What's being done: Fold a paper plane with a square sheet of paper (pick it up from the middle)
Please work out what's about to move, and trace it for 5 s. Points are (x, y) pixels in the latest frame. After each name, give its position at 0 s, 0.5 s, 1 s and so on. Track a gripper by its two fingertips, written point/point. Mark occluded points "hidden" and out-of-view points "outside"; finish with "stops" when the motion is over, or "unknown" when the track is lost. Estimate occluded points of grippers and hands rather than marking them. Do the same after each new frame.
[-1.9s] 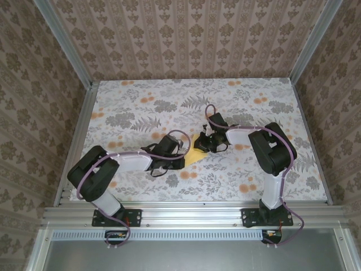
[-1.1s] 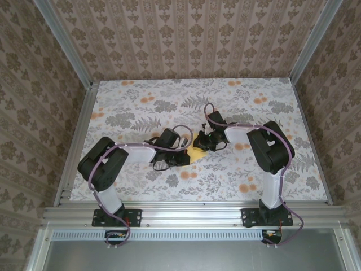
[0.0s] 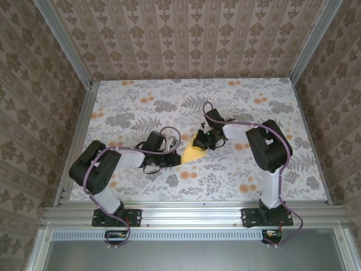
yellow folded paper: (195, 148) (196, 148) (198, 148) (197, 147) (196, 148) (199, 147) (212, 141) (206, 148) (199, 150) (191, 152) (187, 152)
robot's left gripper: (181, 163)/(181, 163) (174, 162)/(176, 161) (171, 154)/(179, 153) (171, 151)/(182, 151) (167, 150)/(178, 148) (157, 148)/(170, 144) (137, 144)/(153, 136) (129, 145)/(145, 136) (122, 149)/(139, 139) (117, 151)/(134, 140) (127, 154)/(143, 143)
robot's right gripper: (195, 148)/(195, 148) (193, 146)/(196, 147) (198, 134)/(206, 138) (198, 142)/(205, 146) (193, 139)/(197, 142) (196, 140)/(196, 140) (203, 131)/(204, 131) (196, 140)/(197, 140) (191, 147)/(195, 146) (178, 148)/(188, 146) (187, 146)/(196, 145)

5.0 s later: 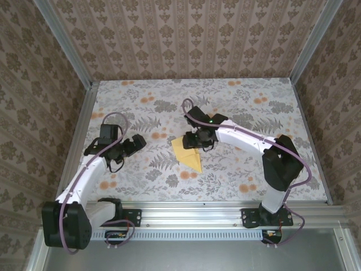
yellow folded paper: (187, 152) (187, 152) (190, 151) (192, 151) (190, 151) (189, 151) (190, 150) (192, 149) (193, 148) stops
robot's left gripper: (127, 154)/(143, 143) (136, 157)/(152, 148) (138, 156)/(155, 148) (143, 157)/(160, 149) (165, 165)/(179, 159) (179, 161)/(186, 157) (185, 155)/(187, 154) (184, 150)/(184, 150) (188, 151)/(188, 151) (188, 151)/(192, 151) (187, 159)/(191, 159)
robot's right gripper: (186, 146)/(195, 145) (191, 157)/(200, 154) (197, 158)/(205, 156) (201, 157)/(205, 157) (198, 158)/(201, 159) (197, 158)/(200, 159) (195, 158)/(199, 159) (194, 154)/(200, 155) (194, 154)/(197, 155) stops

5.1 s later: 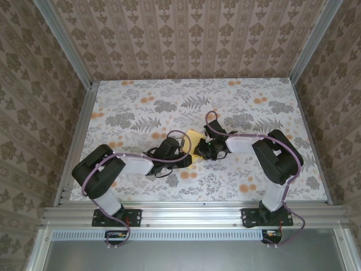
robot's left gripper: (187, 160)/(191, 160) (187, 161)/(189, 161) (184, 161)/(185, 161) (186, 162)/(186, 162) (185, 162)/(185, 162) (185, 161)/(185, 161) (183, 160)/(184, 160) (182, 160)/(183, 160) (176, 156)/(186, 162) (177, 159)/(184, 160) (179, 161)/(183, 162)
robot's right gripper: (195, 155)/(197, 156) (195, 155)/(197, 156) (198, 145)/(203, 149) (197, 139)/(204, 147) (189, 140)/(196, 150) (185, 140)/(194, 149) (188, 146)/(195, 152) (192, 150)/(194, 151) (193, 150)/(193, 150) (194, 149)/(194, 149) (194, 147)/(194, 147)

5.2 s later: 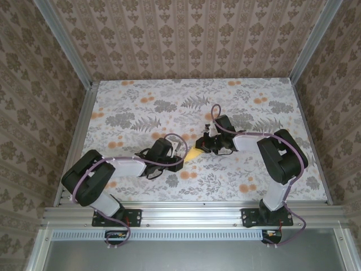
robot's left gripper: (179, 162)/(182, 163) (179, 161)/(181, 162) (179, 156)/(185, 157) (183, 158)/(189, 159) (187, 159)/(189, 159) (191, 161)/(191, 161) (191, 162)/(191, 162) (191, 161)/(191, 161) (189, 161)/(190, 162) (178, 156)/(187, 161) (177, 157)/(185, 158)
robot's right gripper: (194, 148)/(195, 148) (196, 148)/(196, 149) (197, 150)/(198, 151) (197, 150)/(199, 151) (197, 149)/(199, 151) (199, 140)/(205, 147) (195, 144)/(204, 154) (194, 150)/(200, 156) (199, 154)/(199, 154) (195, 151)/(196, 151) (191, 155)/(191, 155)

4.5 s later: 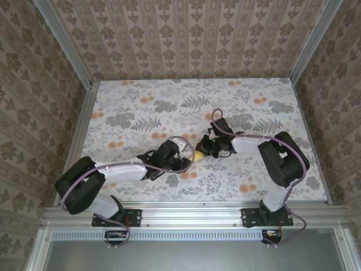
yellow folded paper: (201, 152) (197, 153) stops
robot's left gripper: (178, 156)/(188, 161) (177, 157)/(185, 158) (181, 160)/(186, 160) (185, 161)/(188, 160) (186, 161)/(189, 160) (187, 162)/(191, 162) (188, 163)/(191, 163) stops
robot's right gripper: (196, 151)/(196, 151) (191, 155)/(191, 155) (190, 156)/(190, 156) (190, 155)/(191, 156) (192, 156)/(192, 156) stops

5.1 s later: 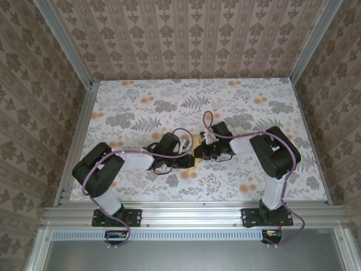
robot's left gripper: (190, 163)/(194, 163) (191, 164)/(194, 164) (190, 164)/(194, 165) (189, 165)/(193, 165) (184, 169)/(189, 170) (187, 167)/(191, 168) (186, 169)/(188, 170) stops

